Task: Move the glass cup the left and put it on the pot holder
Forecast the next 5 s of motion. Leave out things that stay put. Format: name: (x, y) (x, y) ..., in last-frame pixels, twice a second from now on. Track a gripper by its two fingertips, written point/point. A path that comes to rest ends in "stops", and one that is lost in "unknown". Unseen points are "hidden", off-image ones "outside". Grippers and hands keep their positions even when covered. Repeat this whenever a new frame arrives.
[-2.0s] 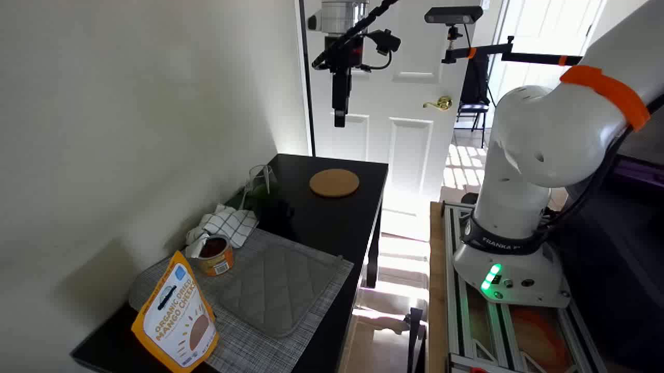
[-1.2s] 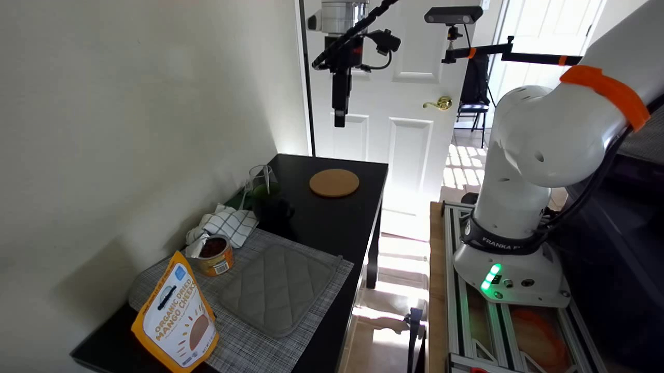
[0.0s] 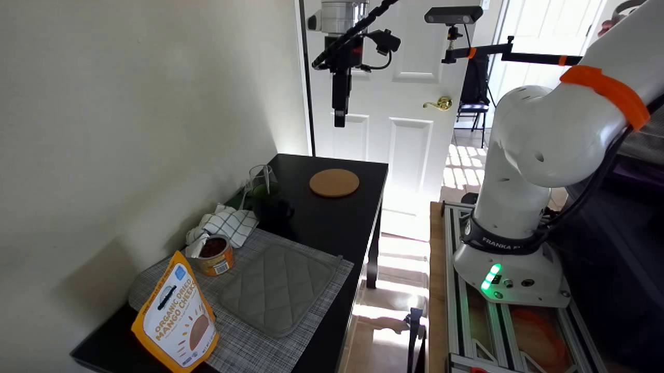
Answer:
gripper: (343, 114)/(340, 127) (347, 103)/(337, 114) (359, 105)/(349, 110) (355, 113)/(344, 116) (356, 117)/(341, 117) (333, 119)/(313, 119) (313, 123)/(291, 126) (310, 125)/(289, 129) (293, 139)/(271, 148) (284, 145)/(261, 155) (281, 147)/(258, 156)

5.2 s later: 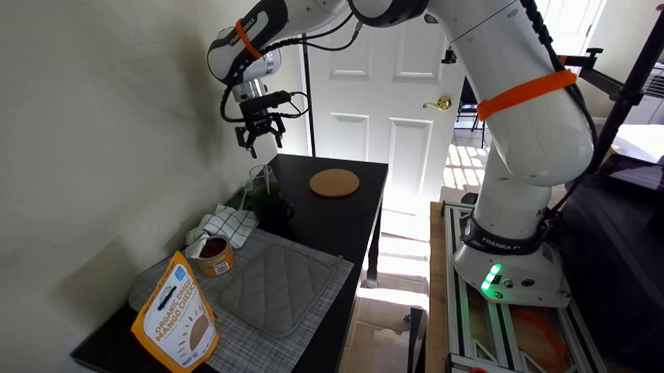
clear glass cup: (264, 184) (264, 184) (264, 184) (264, 184) (264, 184) (264, 184) (264, 183) (263, 182) (265, 172) (273, 150) (266, 136)
gripper: (280, 147)/(257, 157) (269, 160)/(243, 171) (271, 161)/(245, 171) (279, 157)/(253, 167) (285, 155)/(260, 163) (291, 161)/(269, 168) (282, 167)/(270, 170) (271, 169)/(270, 169) (273, 162)/(272, 162) (284, 135)/(282, 135) (280, 114)/(278, 115)

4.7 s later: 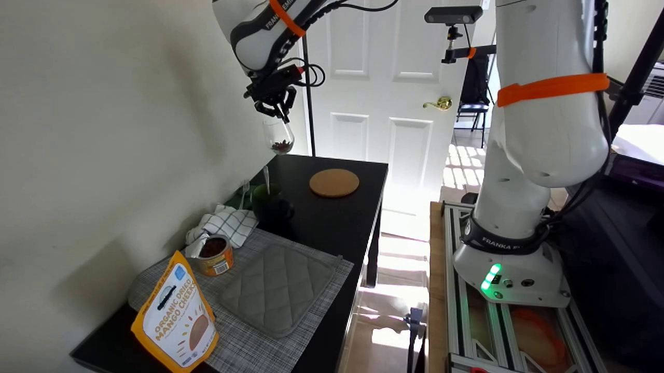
clear glass cup: (278, 136) (256, 137) (242, 146) (229, 155) (207, 173) (185, 190) (182, 208) (220, 236) (296, 244) (333, 237) (336, 227)
gripper: (287, 120)/(286, 121) (263, 116)/(262, 117) (251, 124)/(249, 125) (224, 132)/(223, 133) (202, 158)/(201, 159) (181, 171)/(180, 173) (182, 173)/(180, 175) (218, 205)/(217, 207) (310, 220)/(309, 222) (341, 205)/(340, 207) (341, 203)/(339, 204)

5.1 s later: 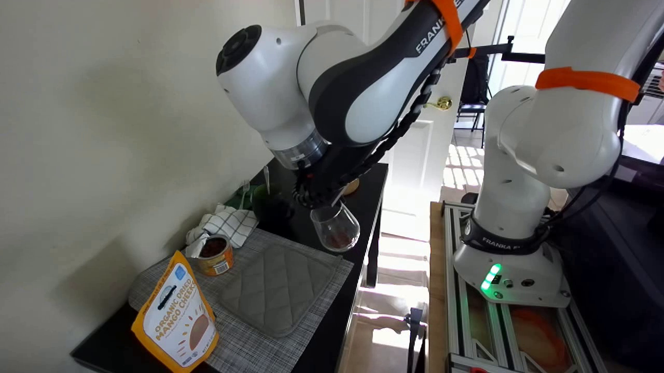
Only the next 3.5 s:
clear glass cup: (336, 226) (320, 219) (295, 225) (282, 236) (272, 255) (261, 275) (267, 274) (277, 269)
gripper: (340, 201)/(339, 203) (324, 194)/(323, 195) (300, 201)/(298, 203) (289, 210)/(288, 211) (270, 232)/(269, 233) (265, 249)/(263, 251) (277, 248)/(276, 250) (287, 237)/(280, 247)

